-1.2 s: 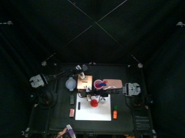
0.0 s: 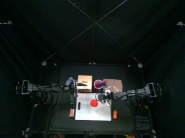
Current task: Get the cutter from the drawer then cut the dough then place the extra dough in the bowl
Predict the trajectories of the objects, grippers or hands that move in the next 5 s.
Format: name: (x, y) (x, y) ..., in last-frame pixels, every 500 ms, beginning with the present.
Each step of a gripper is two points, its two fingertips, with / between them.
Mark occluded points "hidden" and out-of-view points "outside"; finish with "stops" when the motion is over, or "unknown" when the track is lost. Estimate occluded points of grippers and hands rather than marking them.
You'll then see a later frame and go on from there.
small round metal dough cutter: (103, 100) (103, 100) (98, 101) (96, 101) (94, 102) stops
left gripper: (86, 91)/(87, 85) (86, 92)/(86, 87) (84, 92)/(85, 87) (84, 92)/(85, 87) (84, 92)/(84, 88) (84, 93)/(84, 88) (87, 98)/(87, 93) (91, 103)/(91, 99) (92, 105)/(92, 101) stops
right gripper: (103, 103)/(103, 98) (102, 102)/(102, 99) (97, 102)/(97, 99) (96, 103)/(95, 100) (94, 104)/(94, 100) (94, 104)/(94, 99) (96, 103)/(95, 98) (97, 103)/(96, 98) (96, 104)/(96, 100) stops

